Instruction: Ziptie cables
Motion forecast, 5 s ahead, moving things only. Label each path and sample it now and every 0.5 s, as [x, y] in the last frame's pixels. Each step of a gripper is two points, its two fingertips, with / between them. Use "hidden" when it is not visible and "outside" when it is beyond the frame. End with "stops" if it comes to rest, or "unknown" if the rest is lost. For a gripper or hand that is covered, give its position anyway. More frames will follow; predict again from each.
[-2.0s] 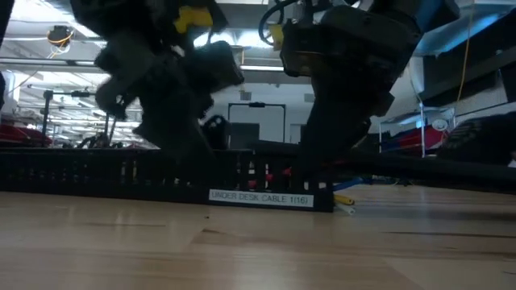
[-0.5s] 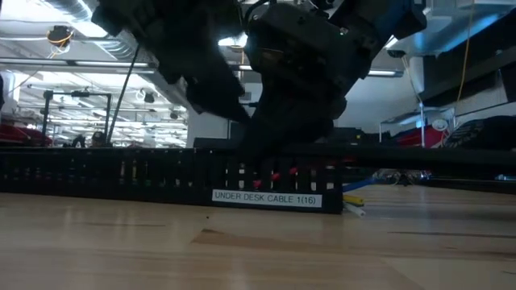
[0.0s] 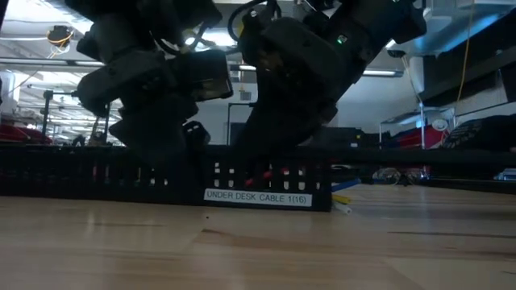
long black tray cover: [355, 157] [352, 157] [352, 157] [352, 157] [349, 157] [347, 157] [345, 155] [340, 156] stops
robot's left gripper: [197, 216]/[178, 216] [209, 135]/[193, 112] [194, 85]/[182, 68] [171, 103]/[156, 87] [158, 142]/[122, 130] [181, 175]/[154, 168] [185, 201]/[165, 198] [211, 184]/[194, 179] [157, 147]/[130, 135] [165, 144]/[142, 132] [145, 178]/[120, 176]
robot's right gripper: [238, 180]/[250, 181] [236, 179]/[246, 178] [236, 179]/[245, 177] [236, 179]/[244, 177] [231, 175]/[239, 173] [227, 171]/[236, 170] [216, 163]/[227, 164] [201, 167]/[215, 169] [210, 174]/[223, 174] [208, 173]/[222, 173] [205, 171]/[219, 172]

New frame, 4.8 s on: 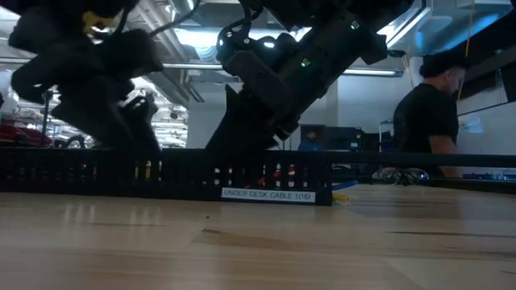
black slotted cable tray: [166, 175] [169, 176] [167, 175] [166, 174] [168, 174] [171, 175] [174, 176] [174, 176] [175, 176] [179, 175] [184, 175]
long black tray cover: [339, 157] [339, 156] [336, 156] [333, 155] [329, 155] [324, 155] [321, 155] [321, 155] [321, 155] [319, 155] [317, 155]
robot's left gripper: [160, 156]/[137, 153] [148, 190]/[125, 187] [148, 192]/[123, 185] [151, 189]/[127, 183] [162, 185]/[141, 178] [175, 188]/[152, 182] [129, 144]/[99, 123] [120, 170]/[87, 158] [118, 193]/[84, 191] [122, 199]/[92, 197] [125, 196]/[93, 189]
robot's right gripper: [207, 172]/[221, 173] [204, 170]/[217, 171] [207, 173]/[219, 176] [193, 162]/[207, 167] [177, 162]/[194, 167] [167, 175]/[186, 176] [172, 180]/[189, 180] [172, 180]/[189, 180] [165, 174]/[183, 174] [156, 167]/[175, 170] [155, 167]/[174, 170]

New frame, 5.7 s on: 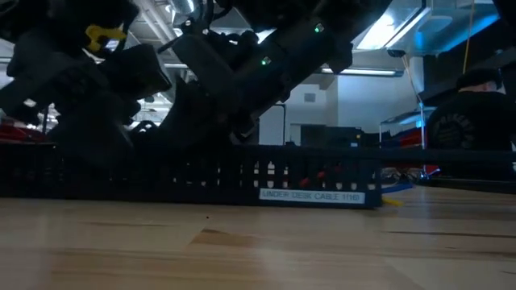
black slotted cable tray: [190, 175] [190, 175] [191, 175] [195, 175] [194, 175] [193, 176] [210, 174] [220, 173] [224, 173] [232, 173] [239, 173]
long black tray cover: [313, 154] [314, 155] [314, 155] [311, 154] [310, 155] [310, 155] [303, 150] [299, 149] stops
robot's left gripper: [166, 185]/[142, 179] [126, 161]/[94, 155] [133, 178]/[109, 175] [143, 176]/[119, 173] [124, 154]/[89, 143] [94, 179]/[56, 177] [122, 179]/[100, 175] [92, 171]/[55, 157] [76, 188]/[41, 180] [114, 186]/[88, 175] [81, 167]/[45, 156]
robot's right gripper: [150, 159]/[171, 164] [162, 169]/[180, 171] [159, 167]/[178, 170] [147, 160]/[167, 164] [152, 164]/[171, 167] [155, 166]/[174, 169] [136, 155]/[157, 162] [142, 169]/[163, 175] [144, 172]/[165, 177] [125, 158]/[148, 167] [129, 166]/[152, 173]

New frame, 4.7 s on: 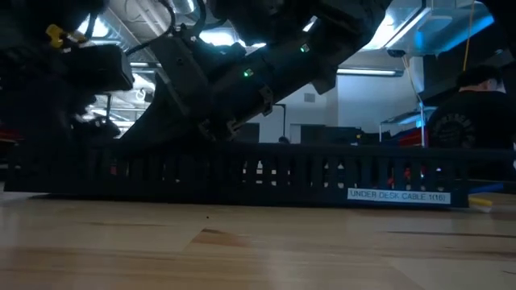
black slotted cable tray: [236, 173] [240, 173] [277, 172] [267, 173] [271, 173] [284, 174] [298, 174] stops
robot's left gripper: [101, 183]/[69, 170] [71, 180]/[33, 172] [111, 176]/[88, 169] [85, 174]/[49, 163] [88, 182]/[51, 178] [110, 183]/[78, 178] [111, 186]/[78, 182] [96, 197]/[62, 195] [96, 195]/[62, 191] [100, 194]/[63, 189] [101, 196]/[79, 185]
robot's right gripper: [126, 161]/[150, 169] [129, 166]/[152, 173] [119, 154]/[143, 164] [122, 158]/[146, 167] [122, 158]/[146, 166] [117, 150]/[142, 160] [122, 156]/[146, 164] [130, 168]/[153, 174] [128, 163]/[157, 172] [143, 114]/[169, 130] [144, 114]/[171, 129]

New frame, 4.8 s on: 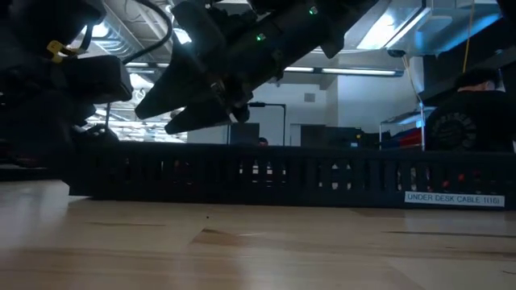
black slotted cable tray: [293, 176] [296, 176] [296, 176] [296, 176] [298, 177] [301, 177] stops
robot's left gripper: [100, 194]/[69, 186] [103, 194]/[79, 184] [104, 193]/[79, 184] [105, 193]/[79, 184] [105, 193]/[83, 183] [93, 199]/[86, 182] [78, 203]/[80, 180] [85, 199]/[69, 170] [101, 192]/[84, 163] [96, 146]/[81, 89] [125, 55]/outside
robot's right gripper: [143, 113]/[170, 129] [144, 113]/[171, 129] [144, 113]/[171, 128] [144, 113]/[171, 128] [144, 113]/[171, 128] [148, 120]/[175, 134] [149, 121]/[176, 135] [151, 122]/[177, 136] [168, 82]/[191, 99] [193, 53]/[210, 71] [230, 35]/[238, 50]

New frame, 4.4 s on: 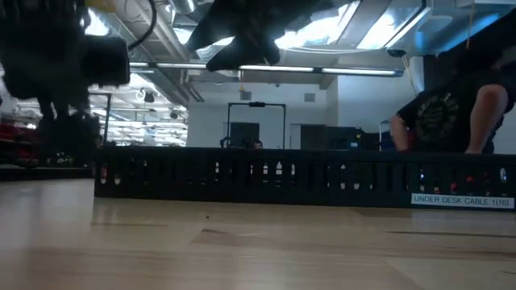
robot's left gripper: [90, 168]/[76, 118] [122, 61]/outside [123, 48]/outside [106, 14]/[105, 12] [102, 5]/[98, 1] outside [95, 24]/[90, 20] [111, 40]/[107, 36] [121, 48]/[118, 45] [120, 55]/[117, 52] [120, 59]/[118, 55]
robot's right gripper: [190, 51]/[209, 71] [216, 39]/[226, 55] [284, 20]/[287, 32] [352, 10]/[351, 11] outside [393, 30]/[391, 33] [414, 25]/[410, 28] [413, 44]/[410, 46] [413, 49]/[411, 52] [407, 69]/[405, 71] [402, 76]/[400, 78]

